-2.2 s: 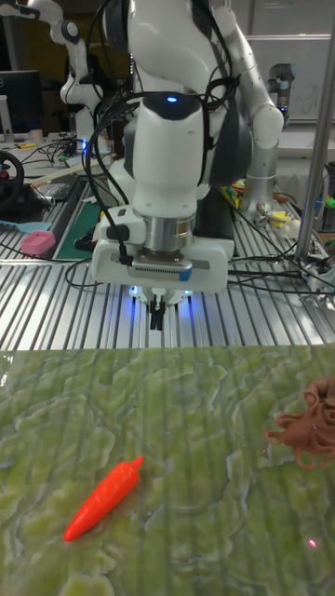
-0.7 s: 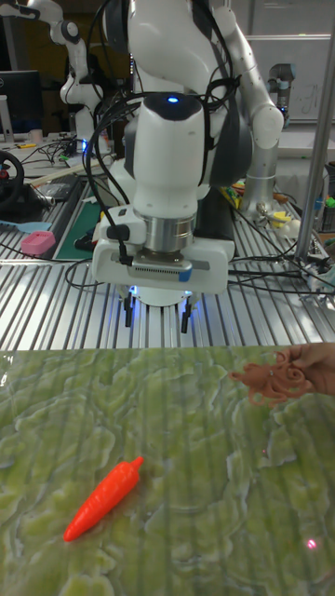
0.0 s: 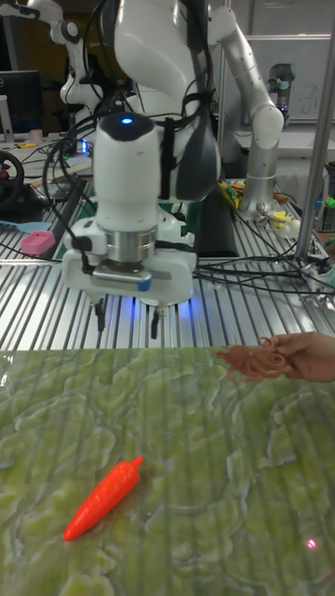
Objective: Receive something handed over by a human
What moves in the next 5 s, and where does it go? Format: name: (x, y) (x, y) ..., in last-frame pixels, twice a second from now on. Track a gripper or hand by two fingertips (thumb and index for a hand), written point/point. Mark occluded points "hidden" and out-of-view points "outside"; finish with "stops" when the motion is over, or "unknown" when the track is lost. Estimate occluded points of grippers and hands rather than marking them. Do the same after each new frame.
brown toy octopus: (252, 361) (241, 368) (227, 376) (221, 377) (216, 375) (218, 379) (225, 386) (232, 394) (239, 402) (246, 409) (253, 417)
robot gripper: (102, 330)/(154, 338) (98, 330)/(146, 337) (93, 329)/(136, 336) (111, 335)/(152, 343) (142, 347)/(181, 356) (162, 360)/(197, 368) (173, 372)/(204, 380) (184, 385)/(211, 392) (196, 398)/(218, 404) (207, 411)/(225, 417) (218, 424)/(232, 429)
human hand: (277, 350)/(265, 344) (266, 357)/(255, 351) (253, 366)/(243, 359) (248, 365)/(237, 359) (243, 360)/(231, 355) (243, 361)/(231, 357) (247, 365)/(236, 362) (252, 370)/(240, 368) (256, 374)/(245, 374) (260, 379)/(250, 379) (264, 383)/(255, 385)

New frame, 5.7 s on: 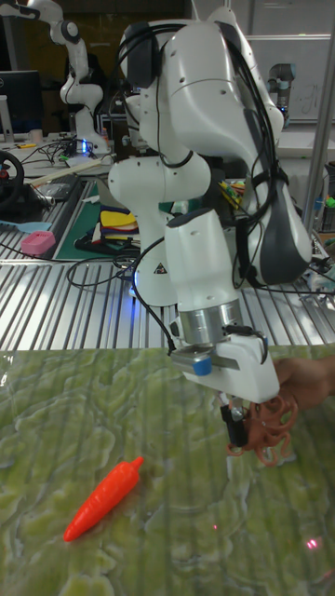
brown toy octopus: (263, 428) (267, 408) (270, 388) (266, 379) (255, 377) (245, 375) (235, 374) (225, 372) (223, 371) (223, 370) (228, 372)
robot gripper: (234, 442)/(241, 446) (242, 418)/(249, 422) (250, 395)/(257, 398) (247, 382)/(260, 387) (237, 377)/(259, 385) (227, 372)/(259, 383) (217, 367)/(259, 381) (207, 361)/(259, 379) (186, 369)/(241, 389) (156, 384)/(210, 407) (155, 392)/(209, 417)
human hand: (270, 390)/(261, 393) (277, 373)/(267, 375) (284, 356)/(273, 357) (281, 350)/(270, 349) (272, 349)/(261, 347) (262, 349)/(252, 346) (253, 349)/(242, 345) (243, 348)/(233, 344) (241, 348)/(231, 343) (241, 346)/(231, 342) (247, 348)/(236, 344)

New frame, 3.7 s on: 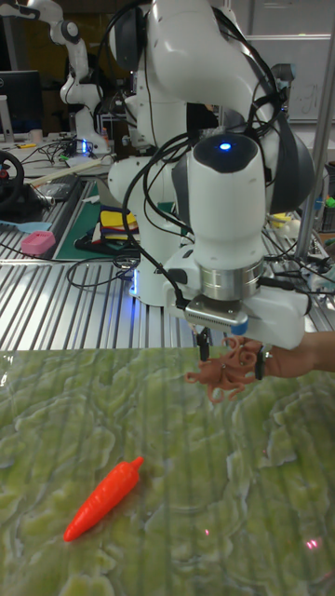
brown toy octopus: (223, 371) (223, 371) (223, 370) (233, 374) (246, 380) (257, 383) (262, 379) (267, 376) (271, 372) (276, 369) (280, 366)
robot gripper: (205, 360)/(259, 379) (174, 375)/(228, 396) (144, 390)/(198, 414) (166, 394)/(220, 420) (194, 398)/(247, 428) (217, 401)/(270, 432) (225, 397)/(275, 424) (232, 393)/(280, 416) (240, 388)/(285, 409) (248, 384)/(290, 401) (254, 380)/(294, 394)
human hand: (241, 348)/(231, 344) (241, 347)/(231, 342) (241, 346)/(231, 341) (253, 351)/(242, 346) (267, 357)/(256, 352) (280, 361)/(268, 355) (283, 357)/(271, 352) (286, 353)/(275, 348) (289, 349)/(278, 345) (292, 345)/(281, 341) (295, 342)/(284, 338)

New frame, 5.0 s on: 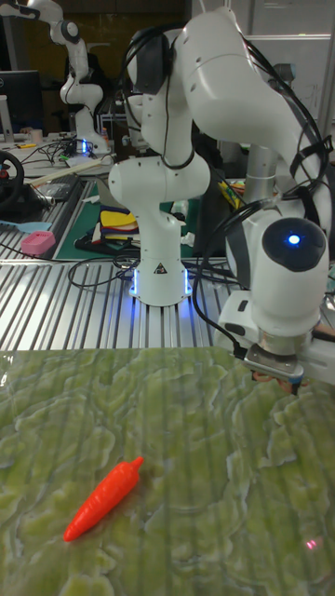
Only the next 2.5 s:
brown toy octopus: (280, 366) (274, 363) (259, 362) (232, 368) (213, 390) (194, 413)
robot gripper: (254, 380)/(294, 394) (246, 377)/(290, 392) (228, 376)/(275, 392) (199, 384)/(248, 399) (183, 407)/(230, 420) (166, 430)/(211, 440)

